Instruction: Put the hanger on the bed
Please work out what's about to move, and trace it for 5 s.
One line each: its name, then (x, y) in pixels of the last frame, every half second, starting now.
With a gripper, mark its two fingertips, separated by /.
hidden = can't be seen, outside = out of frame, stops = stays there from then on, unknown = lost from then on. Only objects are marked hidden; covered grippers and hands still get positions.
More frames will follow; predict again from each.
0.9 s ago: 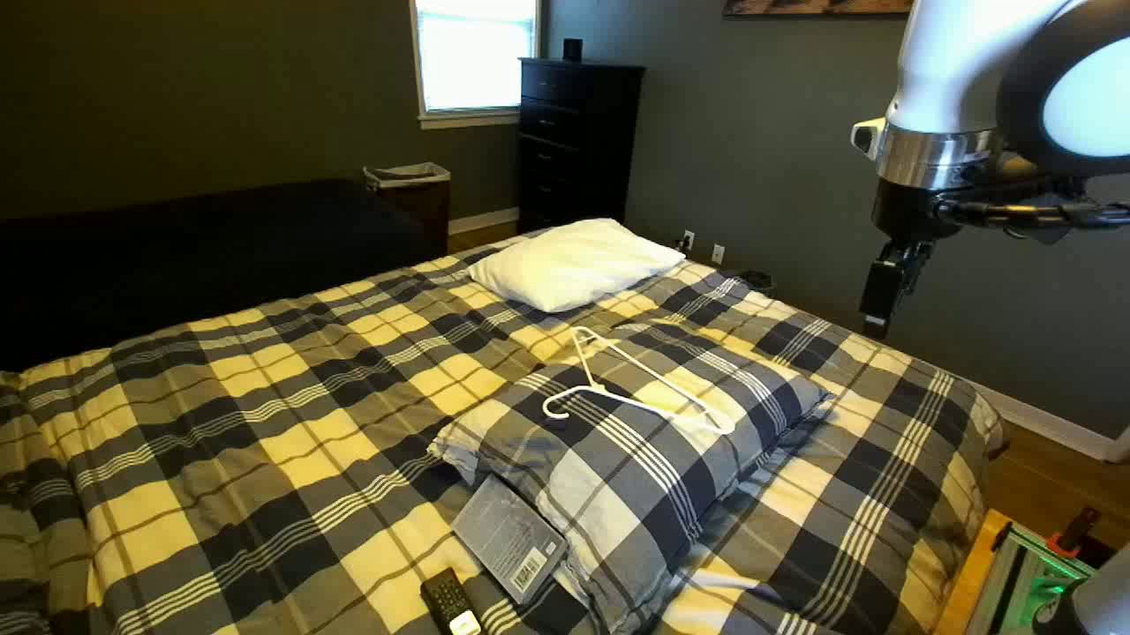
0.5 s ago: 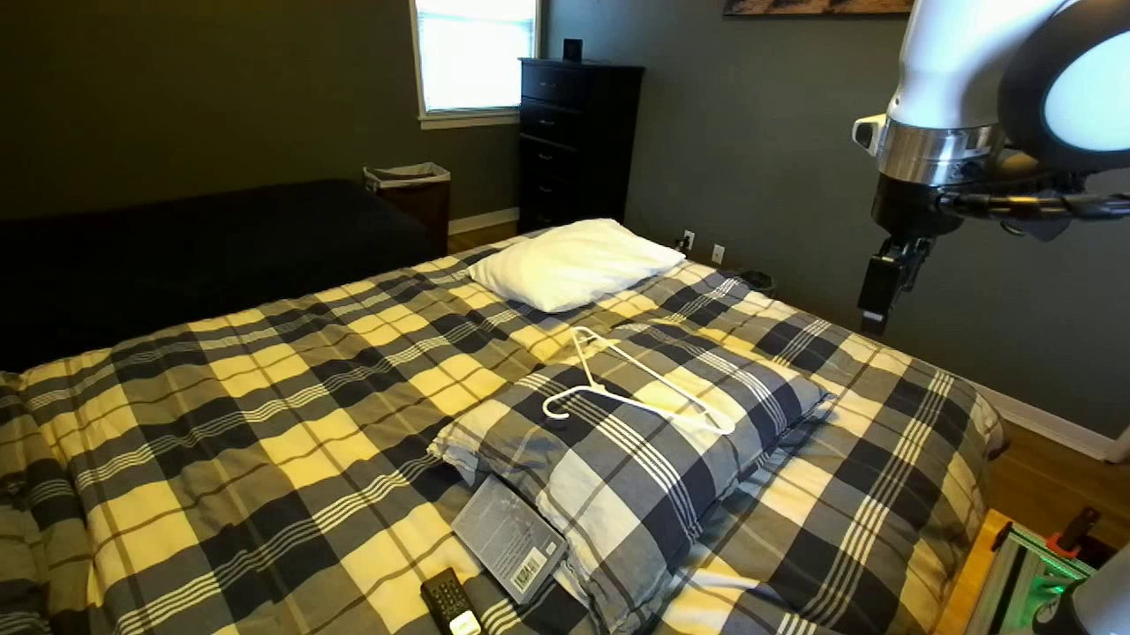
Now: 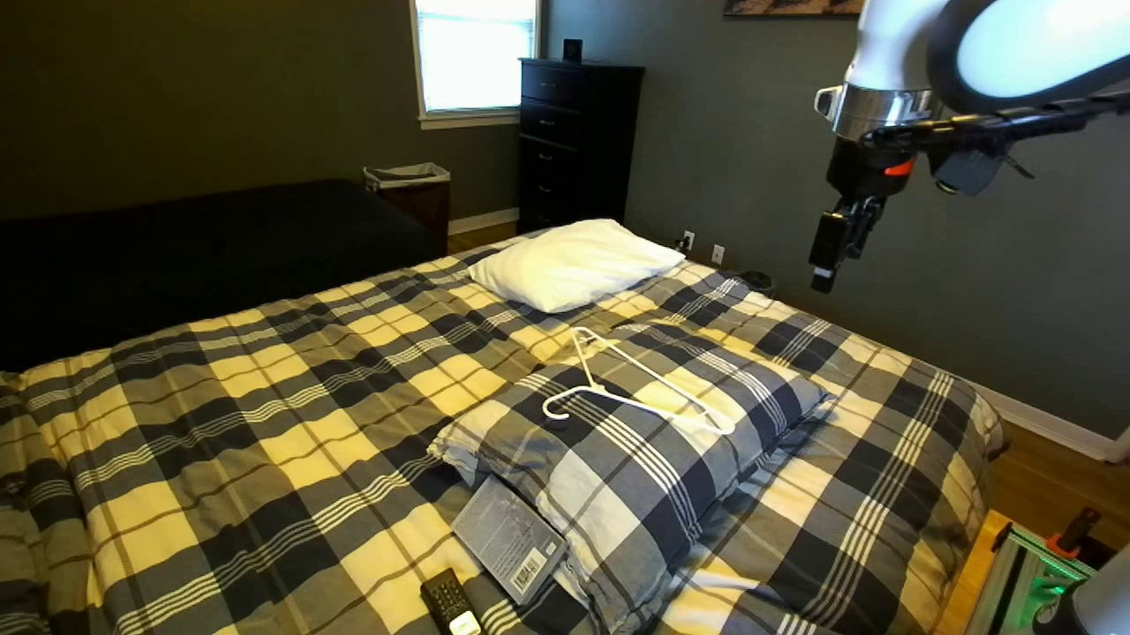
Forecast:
gripper: (847, 256)/(821, 287) (781, 280)/(757, 307) (772, 284)/(748, 310) (736, 311)/(712, 330) (710, 326)/(685, 345) (672, 327)/(646, 344) (657, 342)/(631, 359) (656, 340)/(630, 357) (651, 360)/(626, 377) (652, 369)/(635, 381) (645, 366)/(642, 368)

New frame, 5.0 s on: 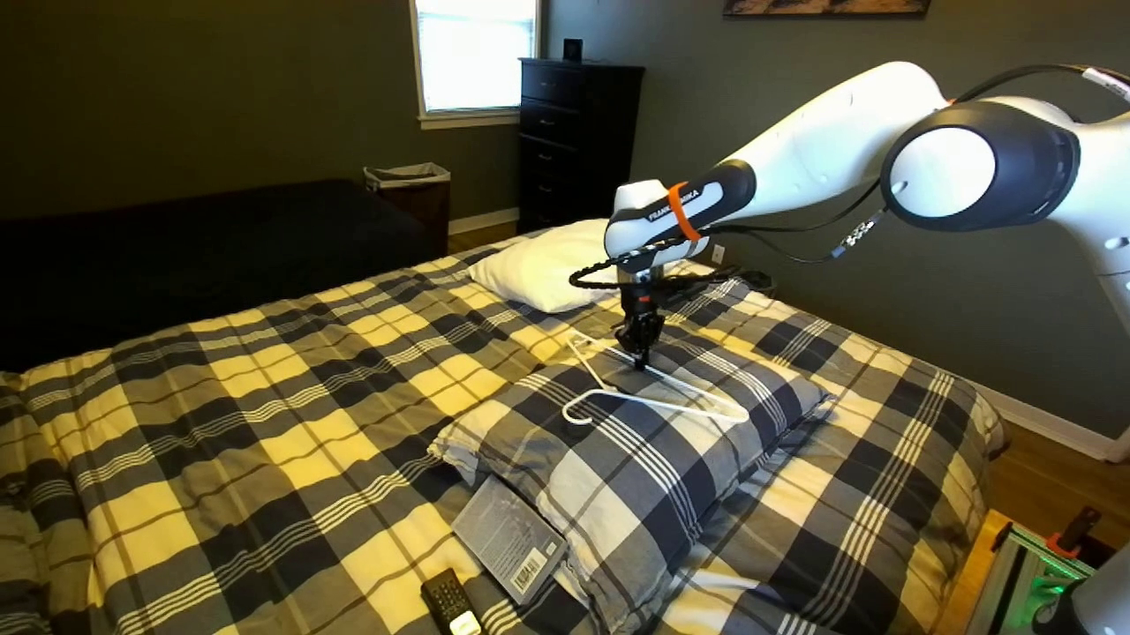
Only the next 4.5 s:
white plastic hanger: (641, 383) (626, 374) (574, 397) (534, 434) (516, 473) (505, 499) (498, 518) (498, 532) (493, 544) (506, 565)
gripper: (645, 366)/(642, 368) (628, 357)/(626, 359) (595, 359)/(593, 361) (530, 408)/(529, 411) (521, 422)/(520, 426) (522, 449)/(519, 452) (525, 456)/(520, 459) (518, 465)/(514, 469) (510, 479)/(506, 483) (517, 456)/(494, 484)

